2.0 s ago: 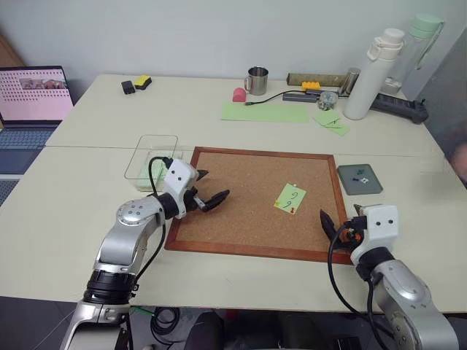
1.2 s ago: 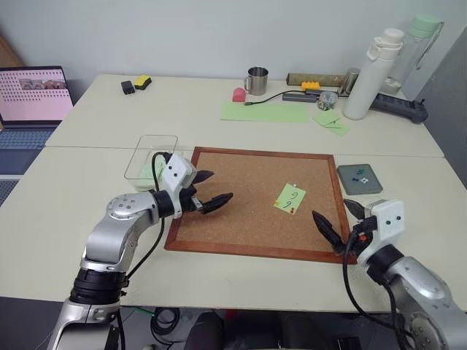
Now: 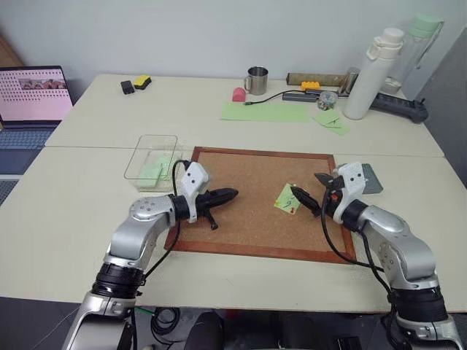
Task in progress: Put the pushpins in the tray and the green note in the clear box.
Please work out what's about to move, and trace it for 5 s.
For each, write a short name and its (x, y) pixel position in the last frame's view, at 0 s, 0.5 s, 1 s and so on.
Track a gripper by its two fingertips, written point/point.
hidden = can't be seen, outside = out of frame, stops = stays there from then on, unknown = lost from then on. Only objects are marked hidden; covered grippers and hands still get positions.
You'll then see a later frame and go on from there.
white pushpin: (295, 185) (295, 185) (294, 185) (294, 182) (298, 174) hidden (351, 175) hidden (350, 175) stops
left gripper: (239, 192)/(236, 190) (241, 206)/(239, 203) (239, 206)/(237, 203) (239, 206)/(237, 204) (239, 207)/(237, 205) (239, 208)/(237, 207) (239, 210)/(237, 208) stops
right gripper: (290, 187)/(314, 174) (282, 188)/(303, 177) (286, 186)/(295, 180) (289, 181)/(292, 179) (295, 173)/(297, 170) (340, 163)/(343, 160) (353, 167)/(358, 164) (308, 193)/(317, 183) (279, 210)/(288, 198) (283, 207)/(287, 201) (310, 190)/(312, 188)

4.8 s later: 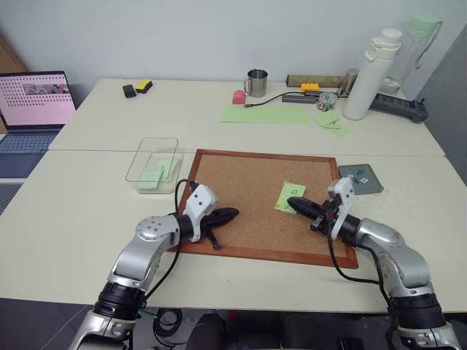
red pushpin: (291, 203) hidden hidden hidden (358, 181) stops
green paper note: (290, 198) (290, 199) (290, 200) (290, 200) (290, 200) (290, 199) (294, 191) (286, 184) (267, 185) (259, 187) (256, 189)
left gripper: (239, 212)/(237, 210) (240, 213)/(238, 211) (240, 213)/(238, 211) (239, 213)/(237, 212) (238, 215)/(236, 213) (238, 216)/(236, 214) (241, 215)/(238, 213) (251, 198)/(249, 196) (264, 186)/(261, 187) (267, 186)/(264, 189) (262, 187)/(261, 189)
right gripper: (287, 201)/(289, 198) (344, 174)/(346, 171) (358, 166)/(370, 163) (318, 183)/(335, 176) (267, 206)/(278, 194) (267, 203)/(272, 198) (274, 197)/(276, 194) (267, 200)/(269, 197) (250, 208)/(251, 205) (243, 211)/(243, 208) (245, 202)/(246, 198)

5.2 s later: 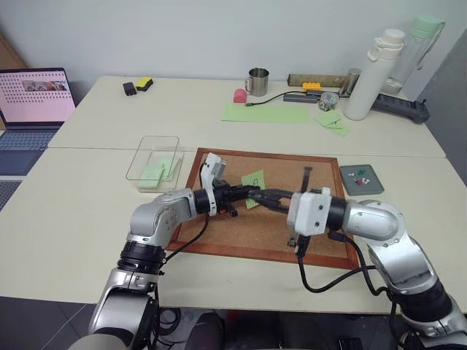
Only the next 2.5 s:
green paper note: (255, 190) (270, 193) (286, 197) (290, 194) (254, 171) (158, 141)
left gripper: (260, 187)/(259, 190) (276, 193)/(275, 193) (292, 198)/(291, 197) (296, 196)/(294, 194) (261, 172)/(259, 170) (164, 141)/(162, 139)
right gripper: (247, 195)/(249, 192) (290, 186)/(291, 183) (332, 177)/(334, 174) (349, 171)/(357, 169) (339, 164)/(361, 157) (290, 176)/(299, 151)

